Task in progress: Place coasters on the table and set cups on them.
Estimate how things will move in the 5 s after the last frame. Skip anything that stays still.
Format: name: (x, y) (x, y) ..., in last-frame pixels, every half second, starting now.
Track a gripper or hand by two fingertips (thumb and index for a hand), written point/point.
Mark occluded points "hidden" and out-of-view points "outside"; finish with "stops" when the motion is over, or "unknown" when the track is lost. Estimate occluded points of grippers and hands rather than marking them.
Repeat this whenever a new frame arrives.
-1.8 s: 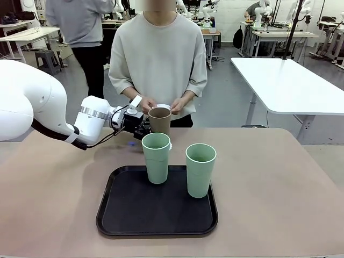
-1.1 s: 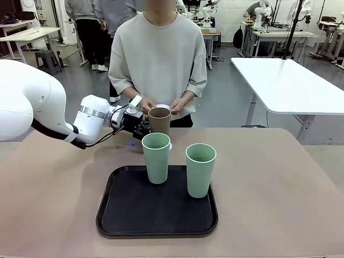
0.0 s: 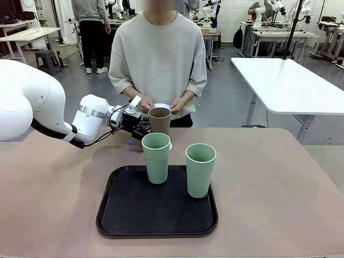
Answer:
robot's left gripper: (159, 140)/(165, 130) (157, 140)/(162, 130) (154, 144)/(158, 134) (144, 144)/(148, 134) (121, 149)/(123, 136) (99, 141)/(96, 127) (82, 148)/(75, 138) (75, 153)/(66, 145) (78, 151)/(69, 144) (77, 150)/(69, 143) (48, 117)/(49, 127)

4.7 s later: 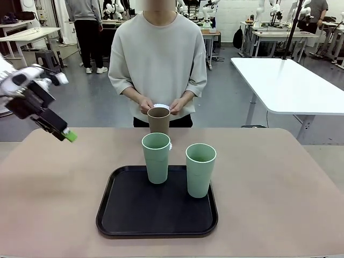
white paper coaster: (161, 108) (161, 108) (159, 109) (135, 114) (95, 121) (76, 148) (73, 155) stops
white paper coaster: (162, 108) (162, 108) (162, 109) (163, 109) (163, 109) (164, 108) hidden (153, 111) (153, 111) hidden hidden
hand on the left: (153, 106)/(152, 110) (153, 106)/(152, 110) (152, 108)/(150, 111) (127, 112)/(125, 116) (87, 120)/(83, 123) (71, 145)/(65, 144) (106, 127)/(102, 129) (141, 110)/(139, 115) (147, 110)/(146, 114) (148, 110)/(147, 114) (151, 110)/(150, 114)
hand on the right: (169, 108)/(170, 111) (169, 108)/(170, 111) (169, 109)/(170, 112) (169, 109)/(170, 112) (169, 108)/(169, 111) (170, 108)/(170, 111) (167, 108)/(167, 112) (162, 108)/(163, 113) (159, 109)/(161, 113) (161, 109)/(163, 113) (165, 109)/(166, 113)
robot's left gripper: (74, 140)/(66, 139) (19, 111)/(30, 126) outside outside stops

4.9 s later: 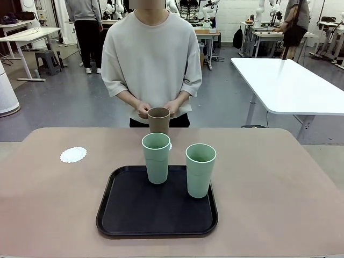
white paper coaster: hidden (164, 112) (167, 112) (171, 110) (170, 110) (166, 110) stops
hand on the left: (150, 110)/(149, 114) (154, 109)/(152, 114) (159, 108)/(157, 113) (164, 108)/(162, 112) (163, 107)/(161, 111) (159, 107)/(156, 111) stops
hand on the right: (164, 109)/(165, 113) (168, 110)/(169, 114) (173, 111)/(173, 114) (177, 110)/(176, 114) (176, 110)/(175, 113) (172, 110)/(171, 113) stops
robot's left gripper: outside (14, 120)/(18, 134) (67, 123)/(58, 120) (74, 148)/(69, 135) (76, 151)/(72, 138) (79, 150)/(76, 135) (99, 147)/(106, 130) (94, 152)/(109, 138) (107, 153)/(118, 139) (109, 155)/(119, 141) (111, 156)/(122, 140)

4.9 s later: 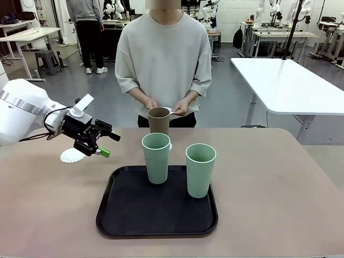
robot's left gripper: (110, 155)/(121, 140) (115, 165)/(128, 146) (125, 160)/(134, 142) (132, 167)/(141, 149) (137, 164)/(145, 148) (141, 161)/(148, 145) (146, 163)/(153, 147) (147, 164)/(154, 148) (151, 168)/(159, 152) (155, 173)/(163, 157) (160, 176)/(168, 159)

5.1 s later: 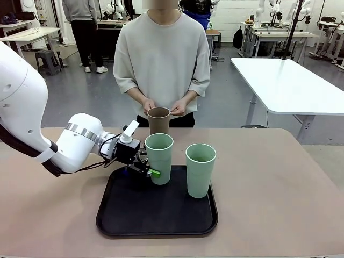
green cup: (160, 158) (159, 158) (150, 153) (113, 125) (99, 115) (87, 109) (73, 103) (63, 107) (59, 111) (59, 113) (59, 116)
robot's left gripper: (163, 175)/(170, 162) (165, 174)/(170, 163) (154, 171)/(163, 157) (114, 145)/(129, 129) (104, 135)/(118, 120) (103, 133)/(117, 118) (77, 118)/(86, 106) (63, 122)/(71, 112) (67, 124)/(73, 114) (68, 124)/(73, 115) (67, 129)/(73, 119)

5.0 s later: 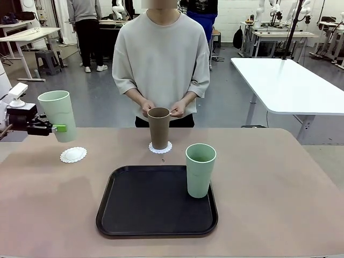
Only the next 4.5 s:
green cup: (59, 116) (57, 125) (62, 127) (65, 131) (66, 133) stops
robot's left gripper: (67, 129)/(73, 119) (64, 139)/(71, 128) (69, 140)/(75, 129) (71, 143)/(77, 133) (72, 145)/(78, 135) (73, 147)/(80, 137) (73, 148)/(79, 137) (71, 150)/(79, 138) (70, 150)/(78, 139) (66, 148)/(74, 137)

